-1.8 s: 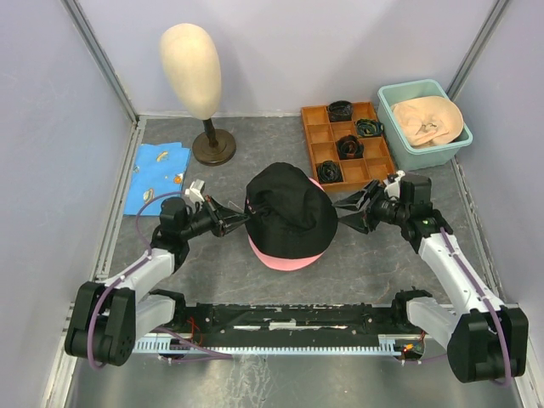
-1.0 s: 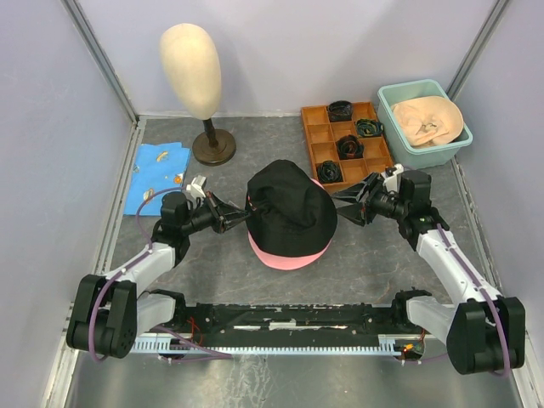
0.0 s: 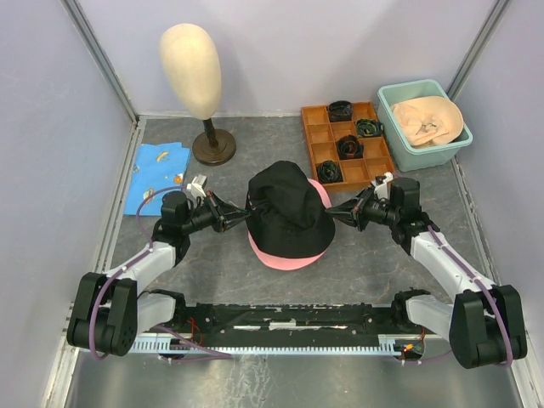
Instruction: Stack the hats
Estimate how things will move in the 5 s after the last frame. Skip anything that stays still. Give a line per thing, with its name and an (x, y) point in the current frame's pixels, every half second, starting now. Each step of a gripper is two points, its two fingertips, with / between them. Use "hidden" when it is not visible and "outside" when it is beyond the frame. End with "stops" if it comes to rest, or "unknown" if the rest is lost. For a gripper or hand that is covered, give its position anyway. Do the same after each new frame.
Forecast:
black bucket hat: (289, 212) (290, 226) (290, 225) (290, 224) (289, 224) (288, 225) (288, 225) (288, 224) (288, 224) (288, 224) (288, 229)
robot's left gripper: (250, 213)/(250, 213) (248, 231)/(248, 231) (248, 233)/(248, 233) (249, 232)/(249, 232) (250, 233)/(250, 233) (248, 233)/(248, 233) (240, 235)/(244, 231) (230, 203)/(236, 196) (242, 167)/(248, 161) (270, 179)/(275, 176) (266, 202)/(271, 199)
robot's right gripper: (326, 212)/(326, 212) (329, 220)/(329, 220) (330, 213)/(330, 213) (328, 211)/(328, 211) (329, 212)/(329, 212) (325, 215)/(325, 215) (338, 218)/(346, 221) (341, 216)/(349, 219) (341, 221)/(347, 224) (328, 241)/(329, 242) (321, 242)/(322, 242)

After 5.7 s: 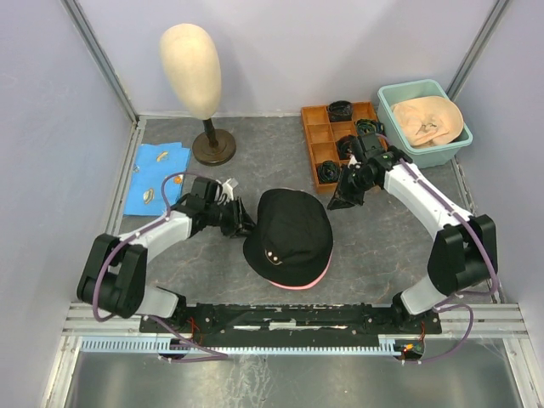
robot's left gripper: (256, 234)/(261, 232) (238, 234)/(243, 231) (231, 213)/(234, 207) (244, 218)/(248, 212) (253, 223)/(257, 217) (256, 224)/(256, 224) (256, 228)/(256, 228) stops
robot's right gripper: (329, 207)/(330, 208) (335, 210)/(336, 210) (341, 221)/(343, 222) (342, 222)/(343, 222) (342, 223)/(344, 223) (344, 226)/(345, 227) (339, 233)/(343, 236) (332, 239)/(337, 248) (340, 233)/(347, 242) (337, 244)/(344, 257) (335, 237)/(340, 251)

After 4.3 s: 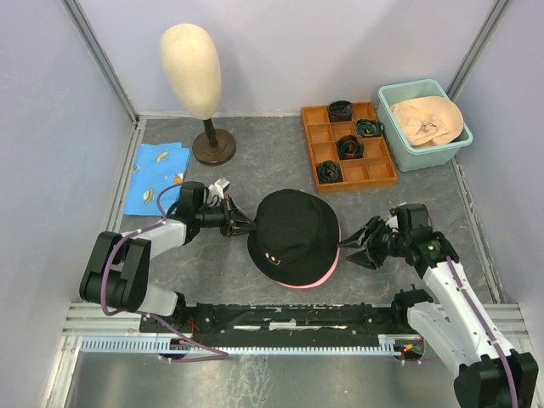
robot's left gripper: (259, 228)/(259, 228) (259, 228)/(259, 228) (260, 228)/(260, 228) (261, 227)/(261, 227) (262, 228)/(262, 228) (261, 229)/(261, 229) (262, 234)/(262, 234) (260, 230)/(260, 230) (252, 227)/(256, 223) (232, 205)/(241, 197) (225, 224)/(234, 215)
robot's right gripper: (338, 244)/(345, 257) (336, 238)/(341, 252) (334, 232)/(338, 246) (333, 238)/(333, 241) (333, 245)/(333, 245) (337, 243)/(337, 243) (334, 243)/(334, 243) (341, 240)/(341, 240) (353, 247)/(359, 250) (344, 258)/(350, 260) (330, 263)/(330, 263)

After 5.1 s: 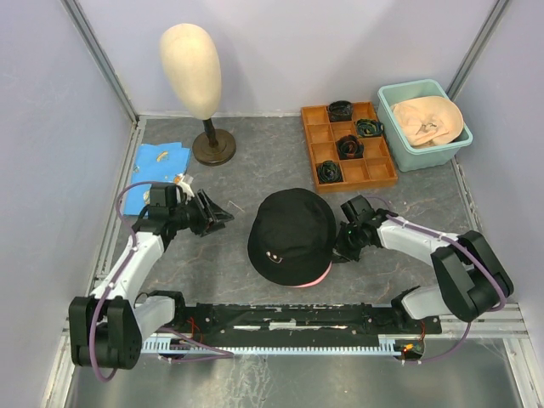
black bucket hat: (292, 237) (285, 236) (268, 228) (265, 225) (266, 225) (266, 225) (272, 216) (282, 200) (284, 189) (283, 181) (283, 178)
pink bucket hat: (294, 240) (286, 238) (271, 230) (268, 228) (268, 228) (269, 228) (274, 219) (284, 202) (286, 192) (285, 185) (285, 182)
robot's left gripper: (224, 225)/(233, 217) (228, 232)/(228, 232) (226, 233)/(226, 233) (219, 238)/(219, 238) (234, 257)/(234, 257) (246, 276)/(246, 276) (256, 259)/(256, 259) (271, 241)/(271, 241) (257, 216)/(257, 216) (248, 217)/(248, 217) (270, 233)/(270, 233)
robot's right gripper: (328, 262)/(328, 262) (307, 260)/(307, 260) (289, 241)/(289, 241) (306, 237)/(306, 237) (323, 249)/(323, 249) (330, 243)/(330, 243) (330, 243)/(330, 243) (328, 245)/(328, 245) stops

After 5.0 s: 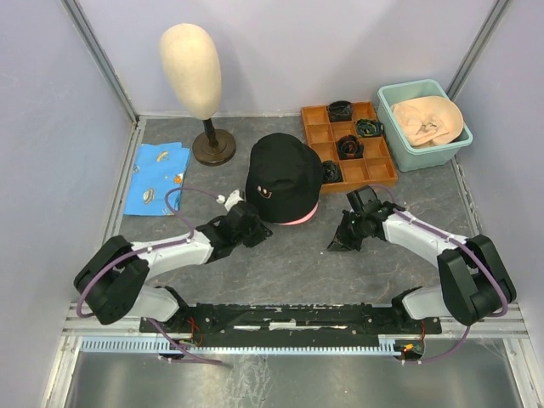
black bucket hat: (283, 178) (287, 173) (296, 166) (294, 163) (292, 165) (290, 164) (288, 160) (282, 152) (273, 137) (269, 129) (269, 128)
pink bucket hat: (285, 183) (289, 178) (296, 169) (295, 168) (293, 169) (291, 169) (289, 164) (283, 156) (274, 142) (271, 133) (271, 132)
robot's left gripper: (269, 231)/(269, 231) (281, 228)/(281, 228) (289, 218)/(289, 218) (267, 199)/(267, 199) (239, 206)/(239, 206) (213, 202)/(213, 202) (205, 202)/(205, 202) (203, 202)/(203, 202) (198, 204)/(198, 204) (199, 206)/(199, 206) (197, 168)/(202, 165)
robot's right gripper: (329, 249)/(329, 249) (333, 246)/(333, 246) (338, 245)/(338, 245) (338, 245)/(338, 245) (321, 231)/(321, 231) (295, 219)/(295, 219) (299, 206)/(299, 206) (289, 193)/(289, 193) (280, 179)/(280, 179) (295, 163)/(295, 163) (308, 167)/(310, 168)

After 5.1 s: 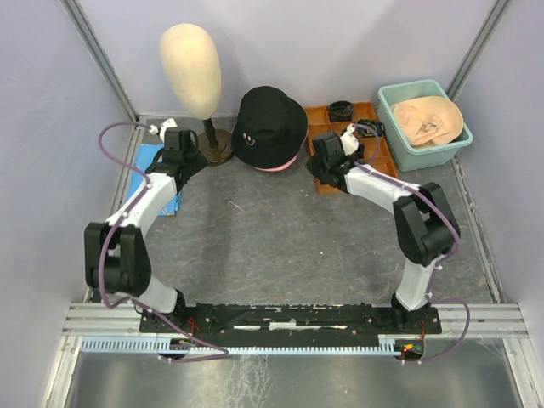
mannequin head on stand: (198, 92) (201, 91) (201, 91) (201, 91) (201, 91) (201, 91) (202, 89) (202, 94) (209, 119) (216, 144) (225, 168)
robot's left gripper: (197, 164)/(203, 159) (199, 150)/(205, 148) (187, 141)/(192, 134) (192, 158)/(203, 149) (195, 136)/(210, 129) (198, 127)/(214, 121) (208, 119)/(217, 117) (204, 125)/(213, 123) (195, 149)/(204, 147) (208, 177)/(217, 175) (237, 196)/(246, 197)
robot's right gripper: (309, 163)/(312, 166) (346, 160)/(350, 165) (351, 163)/(355, 168) (350, 164)/(354, 168) (360, 170)/(364, 175) (368, 173)/(372, 178) (372, 173)/(376, 178) (372, 174)/(376, 179) (370, 171)/(374, 177) (369, 175)/(373, 180) (372, 180)/(375, 185)

